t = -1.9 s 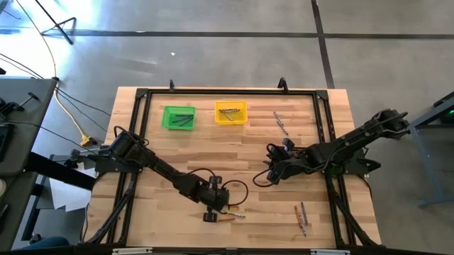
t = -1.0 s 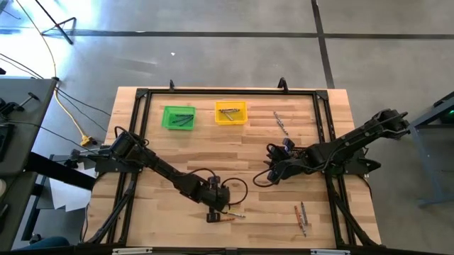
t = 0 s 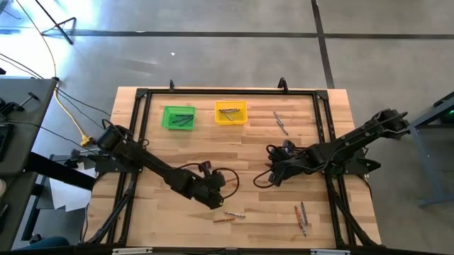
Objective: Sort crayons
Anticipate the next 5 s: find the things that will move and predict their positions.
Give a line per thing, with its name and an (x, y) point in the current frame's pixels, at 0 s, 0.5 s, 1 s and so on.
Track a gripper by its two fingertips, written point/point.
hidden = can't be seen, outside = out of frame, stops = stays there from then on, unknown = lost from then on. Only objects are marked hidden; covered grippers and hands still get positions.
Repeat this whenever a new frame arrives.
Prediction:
orange crayon: (226, 182) (227, 164) (225, 157) (237, 157) (244, 159) (249, 162) (250, 162) (255, 159) (277, 153) (288, 158) (289, 159)
robot's left gripper: (223, 182)/(223, 182) (223, 162)/(223, 162) (222, 158)/(222, 158) (237, 160)/(237, 160) (241, 161)/(241, 161) (246, 165)/(246, 165) (248, 165)/(248, 165) (247, 164)/(248, 167) (244, 169)/(246, 175) stops
robot's right gripper: (266, 164)/(268, 159) (256, 159)/(259, 153) (258, 157)/(260, 151) (253, 155)/(255, 150) (249, 161)/(251, 155) (247, 162)/(249, 156) (247, 159)/(247, 158) (250, 151)/(250, 151) (279, 150)/(279, 150) (293, 161)/(294, 160) (293, 164)/(295, 162)

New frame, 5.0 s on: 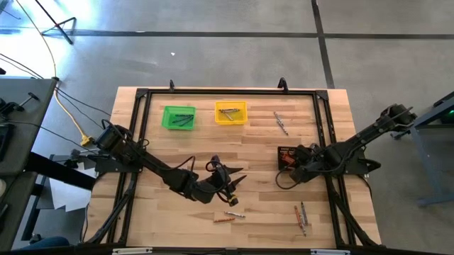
gray crayon: (235, 215) (235, 215) (235, 215) (235, 215) (235, 215) (235, 215) (234, 214) (233, 208) (232, 197) (231, 187) (235, 156)
robot's left gripper: (243, 170)/(246, 175) (244, 179)/(246, 186) (229, 202)/(230, 208) (233, 213)/(234, 219) (236, 212)/(235, 218) (233, 210)/(233, 216) (228, 205)/(228, 210) (227, 207)/(227, 207) (227, 205)/(227, 205) (225, 187)/(225, 187) (229, 158)/(229, 158)
robot's right gripper: (293, 164)/(295, 162) (284, 172)/(286, 168) (270, 193)/(271, 189) (276, 203)/(276, 199) (276, 202)/(277, 197) (276, 201)/(276, 197) (276, 201)/(276, 197) (276, 201)/(277, 197) (278, 199)/(279, 195) (282, 196)/(283, 192) (285, 194)/(285, 189)

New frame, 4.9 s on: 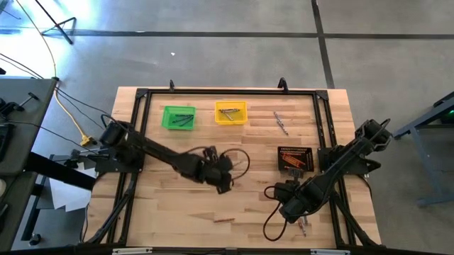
gray crayon: (234, 165) (236, 119) (232, 101) (231, 106) (231, 111) stops
robot's left gripper: (228, 166)/(228, 166) (234, 127)/(234, 127) (228, 106)/(228, 106) (227, 108)/(227, 108) (227, 113)/(227, 113) (228, 115)/(228, 115) (227, 115)/(230, 118) (235, 168)/(235, 171) (221, 212)/(221, 216) (219, 218)/(219, 222) (217, 213)/(217, 215)

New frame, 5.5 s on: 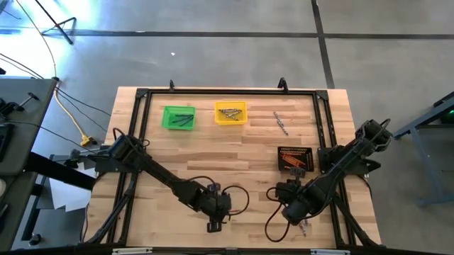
orange crayon: (229, 212) (242, 189) (254, 173) (251, 180) (235, 180) (223, 190) (211, 203) (209, 193) (213, 188) (227, 174) (234, 171)
robot's left gripper: (224, 212)/(224, 212) (238, 189)/(238, 189) (253, 171)/(253, 171) (253, 181)/(253, 181) (235, 180)/(235, 180) (219, 188)/(219, 188) (211, 202)/(211, 202) (210, 193)/(210, 193) (213, 188)/(213, 188) (226, 176)/(226, 176) (233, 172)/(233, 172)
robot's right gripper: (284, 193)/(284, 188) (286, 175)/(288, 171) (278, 181)/(281, 176) (273, 187)/(275, 183) (259, 160)/(263, 157) (220, 172)/(222, 167) (217, 178)/(216, 173) (249, 197)/(246, 192) (244, 185)/(243, 180) (248, 176)/(246, 171) (245, 174)/(244, 169)

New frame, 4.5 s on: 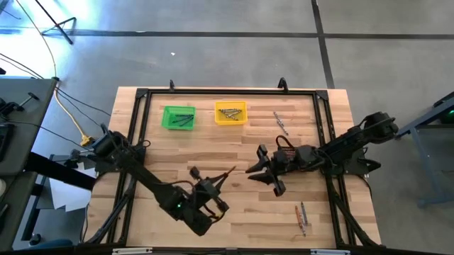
orange crayon: (228, 173) (234, 171) (241, 168) (245, 168) (248, 168) (252, 165) (269, 156) (286, 157) stops
robot's left gripper: (227, 175)/(227, 175) (233, 172)/(233, 172) (239, 168)/(239, 168) (243, 168)/(243, 168) (247, 171)/(247, 171) (247, 173)/(249, 176) (247, 174)/(249, 180) (247, 174)/(249, 180) (247, 174)/(249, 180) (246, 174)/(249, 180) (242, 167)/(244, 173)
robot's right gripper: (248, 177)/(246, 172) (245, 174)/(244, 169) (244, 169)/(244, 165) (244, 169)/(244, 164) (244, 165)/(244, 165) (244, 160)/(244, 160) (266, 151)/(266, 151) (287, 152)/(287, 152) (289, 159)/(290, 158) (290, 159)/(292, 157) (285, 136)/(287, 133)

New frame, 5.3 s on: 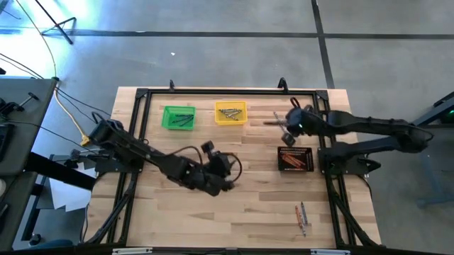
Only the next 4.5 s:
gray crayon: (278, 119) (278, 119) (278, 119) (278, 119) hidden (267, 118) (267, 119) (267, 119) (264, 112) (261, 106)
robot's left gripper: (233, 153)/(236, 159) (215, 132)/(218, 137) (205, 121)/(208, 125) (206, 122)/(210, 127) (206, 122)/(209, 126) (206, 122)/(209, 126) (206, 122)/(209, 126) (206, 122)/(209, 127) (206, 122)/(209, 127) (202, 125)/(205, 129)
robot's right gripper: (285, 126)/(287, 123) (279, 114)/(281, 112) (279, 115)/(281, 113) (278, 115)/(282, 111) (277, 116)/(282, 113) (273, 111)/(278, 108) (265, 114)/(269, 111) (265, 119)/(269, 116) (267, 118)/(267, 118) (253, 104)/(253, 104)

